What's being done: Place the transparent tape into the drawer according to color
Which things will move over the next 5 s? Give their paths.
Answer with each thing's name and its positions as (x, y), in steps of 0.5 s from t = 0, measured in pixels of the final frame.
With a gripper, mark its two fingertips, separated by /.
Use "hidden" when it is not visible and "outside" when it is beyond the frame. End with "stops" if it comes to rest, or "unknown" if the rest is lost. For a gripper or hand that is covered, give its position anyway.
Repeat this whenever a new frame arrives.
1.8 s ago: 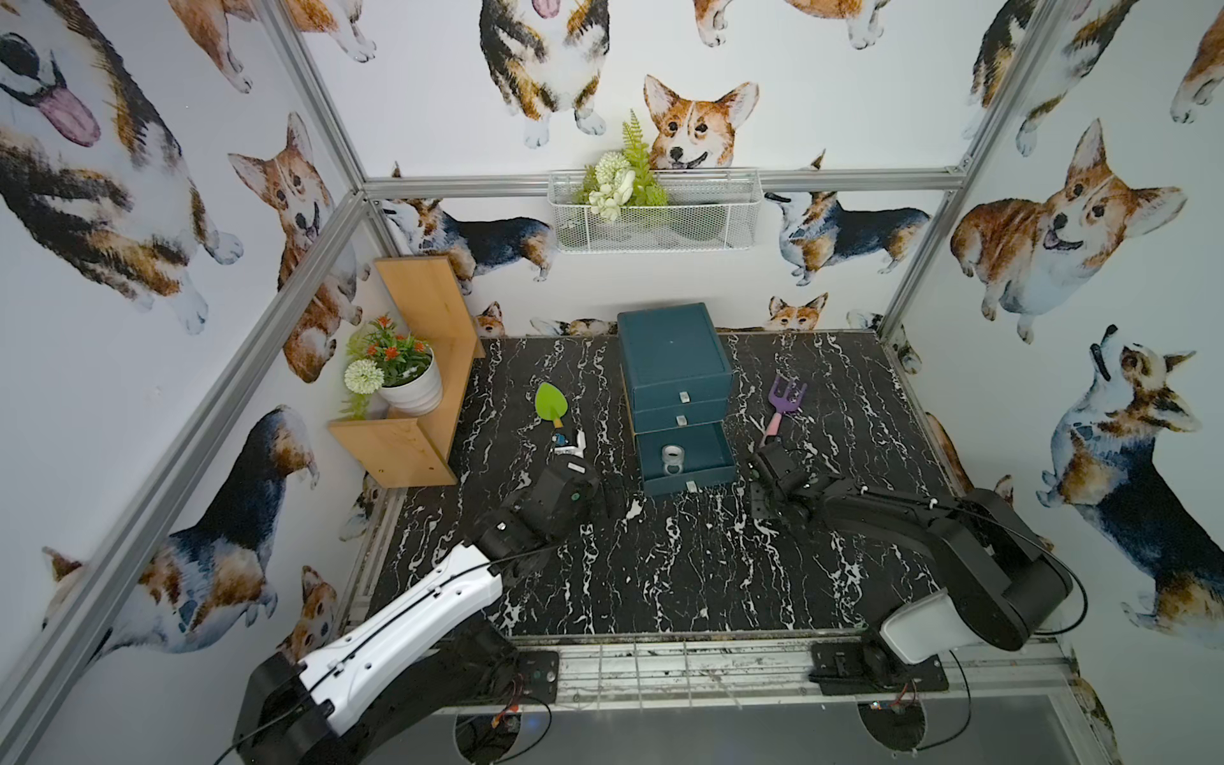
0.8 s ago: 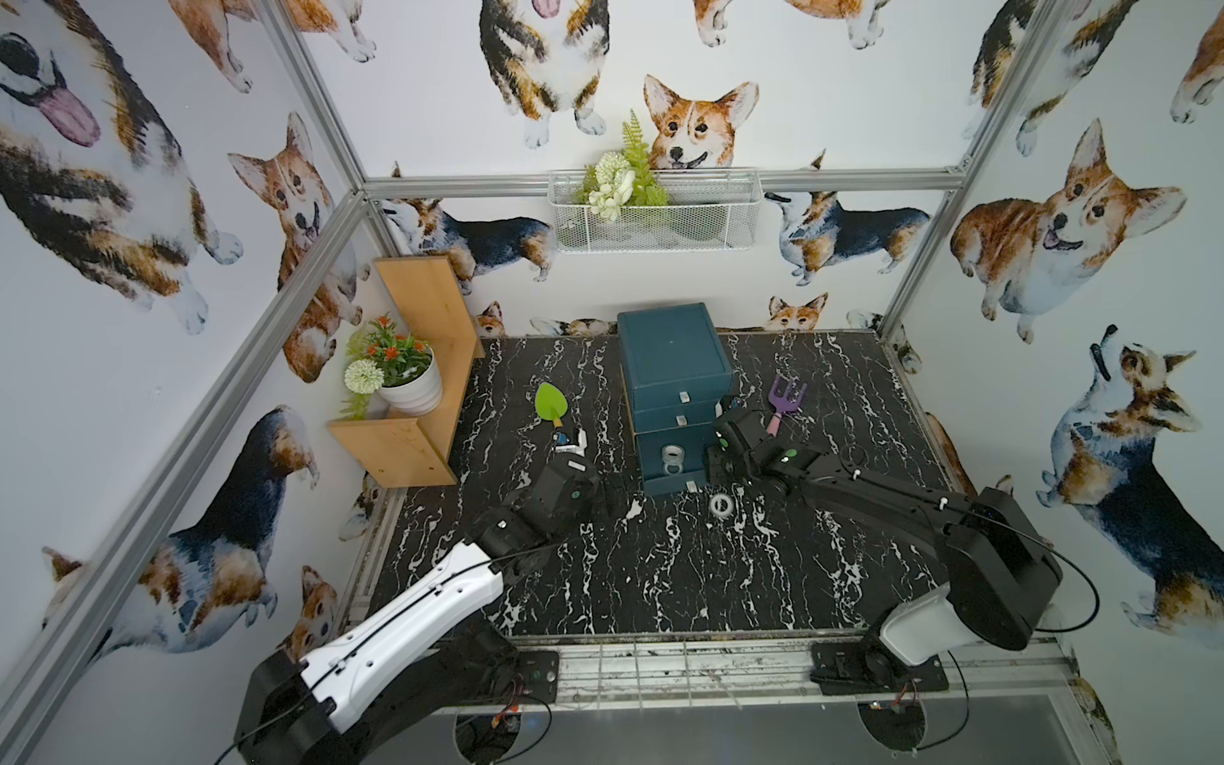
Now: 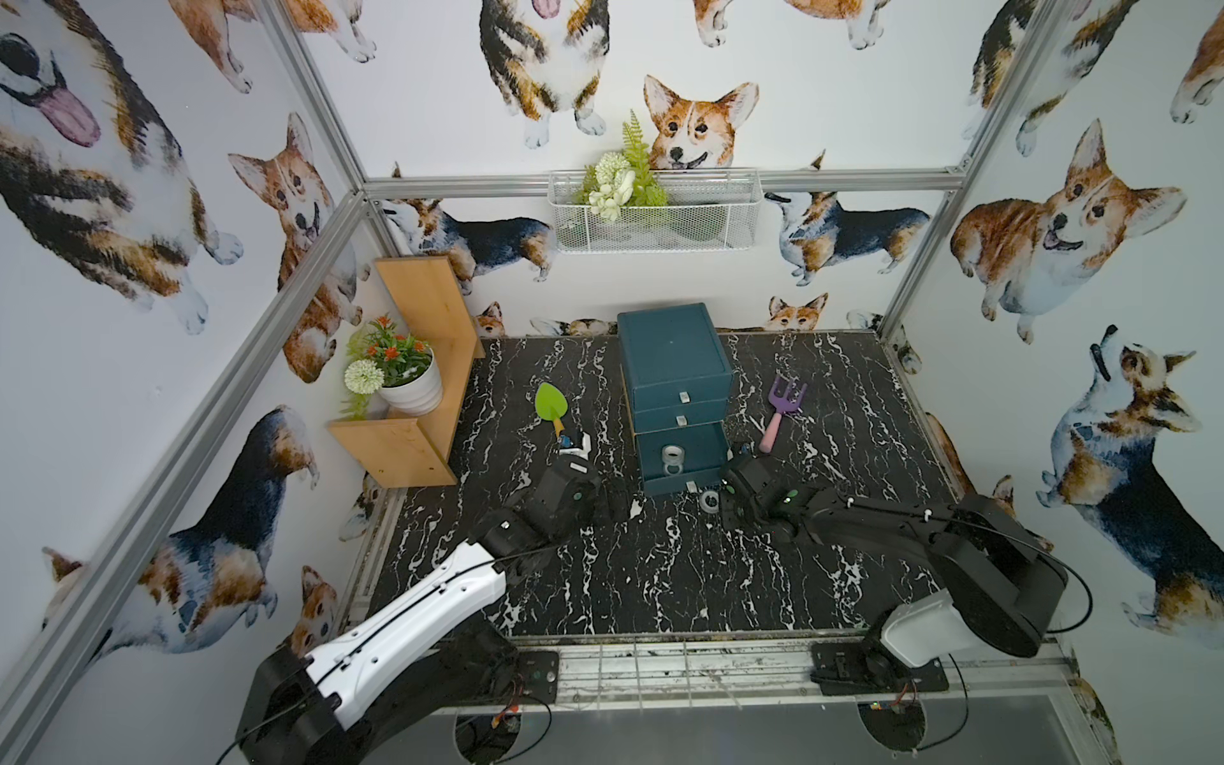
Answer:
transparent tape roll: (710, 501) (709, 504) (713, 509) (711, 520) (699, 526) stops
left gripper: (610, 522)/(589, 526) (610, 524)/(589, 528) (610, 524)/(589, 528) (615, 529)/(593, 532) (638, 542)/(615, 541) (667, 545)/(643, 545) (698, 545)/(673, 547) (708, 545)/(686, 546) stops
right gripper: (725, 490)/(731, 513) (710, 496)/(720, 523) (714, 501)/(723, 529) (717, 508)/(726, 536) (725, 515)/(733, 540) (737, 520)/(744, 546) (751, 525)/(757, 552) stops

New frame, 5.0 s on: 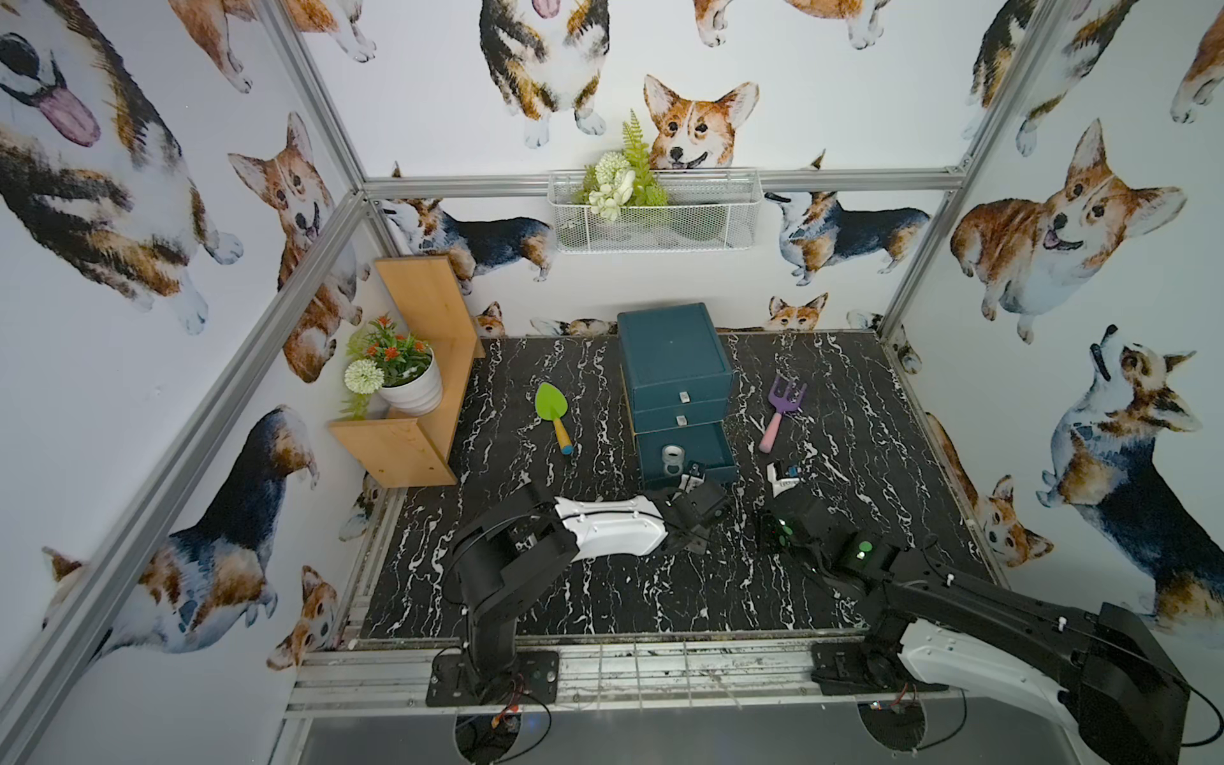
transparent tape roll: (698, 535) (700, 535) (701, 535) (702, 539) (702, 543) hidden hidden (725, 534) (728, 529) stops
left gripper: (706, 549)/(683, 545) (701, 550)/(678, 545) (695, 551)/(672, 545) (678, 547)/(655, 544) (658, 541)/(635, 543) (657, 541)/(634, 543) (654, 543)/(631, 545) (651, 545)/(628, 547) stops
right gripper: (757, 524)/(763, 551) (744, 528)/(752, 554) (731, 531)/(740, 558) (712, 533)/(724, 561) (690, 535)/(706, 564) (687, 527)/(699, 551) (700, 525)/(710, 546) (719, 524)/(728, 545) (722, 520)/(731, 542) stops

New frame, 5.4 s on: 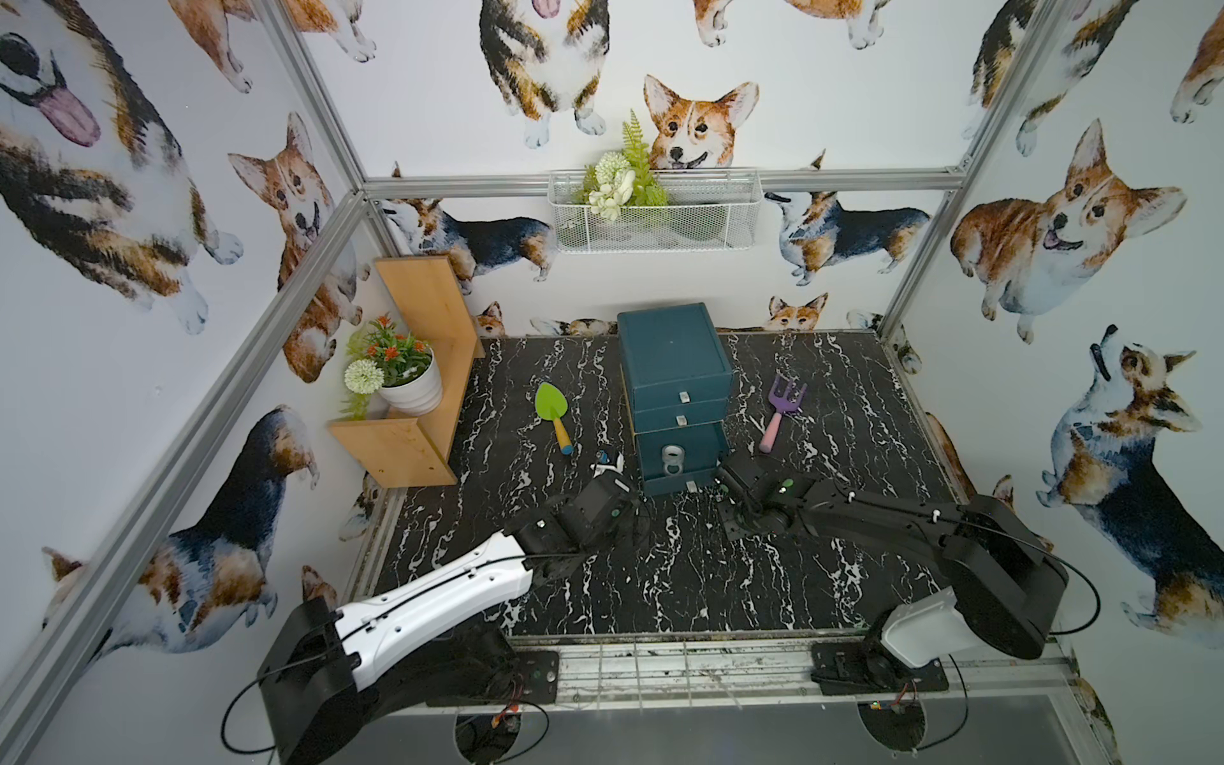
transparent tape roll: (732, 520) (735, 515) (751, 498) (772, 478) (767, 480) (764, 487) (746, 514) (723, 531) (704, 497) (687, 459) hidden
left gripper: (643, 541)/(620, 543) (643, 541)/(620, 543) (645, 542)/(622, 544) (644, 545)/(621, 547) (641, 545)/(618, 547) (638, 541)/(615, 543) (638, 539)/(615, 541) (640, 542)/(617, 544) (643, 550)/(619, 552) (644, 529)/(622, 531) (640, 464)/(623, 469)
right gripper: (727, 511)/(736, 534) (730, 506)/(739, 529) (747, 488)/(754, 511) (768, 469)/(772, 492) (763, 470)/(767, 492) (760, 477)/(766, 498) (741, 504)/(749, 526) (718, 522)/(727, 545) (701, 487)/(707, 510) (684, 454)/(688, 476) (681, 464)/(686, 484)

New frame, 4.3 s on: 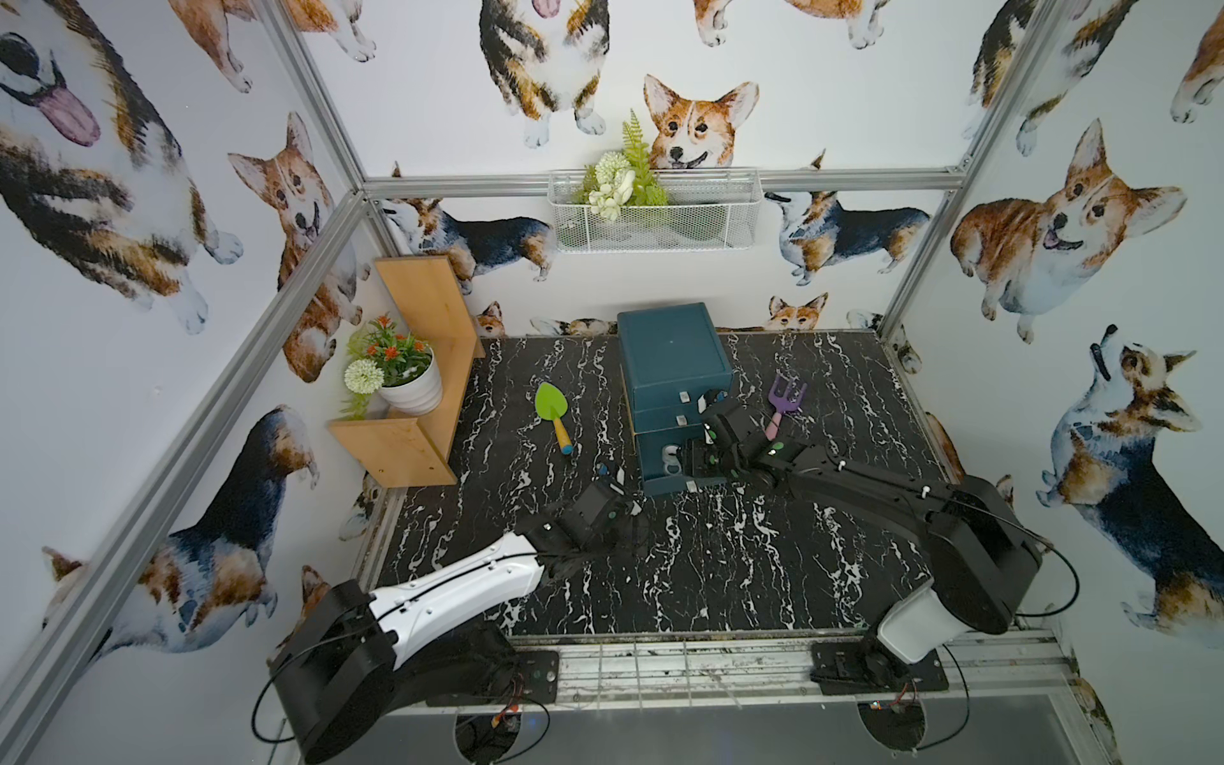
teal drawer: (685, 457) (683, 455) (682, 453) (680, 448) (677, 432) (673, 415) stops
left gripper: (646, 555)/(622, 557) (642, 490)/(622, 494) (637, 425)/(623, 431) (631, 377)/(620, 385) (618, 399)/(604, 407) (606, 421)/(587, 428) (574, 448)/(506, 451) (554, 467)/(477, 472) stops
right gripper: (685, 449)/(688, 472) (682, 460)/(686, 481) (679, 470)/(684, 489) (679, 479)/(684, 497) (686, 483)/(692, 503) (694, 488)/(700, 509) (744, 456)/(759, 487) (780, 457)/(815, 482) (807, 464)/(880, 479) (813, 465)/(896, 477) (817, 465)/(902, 479)

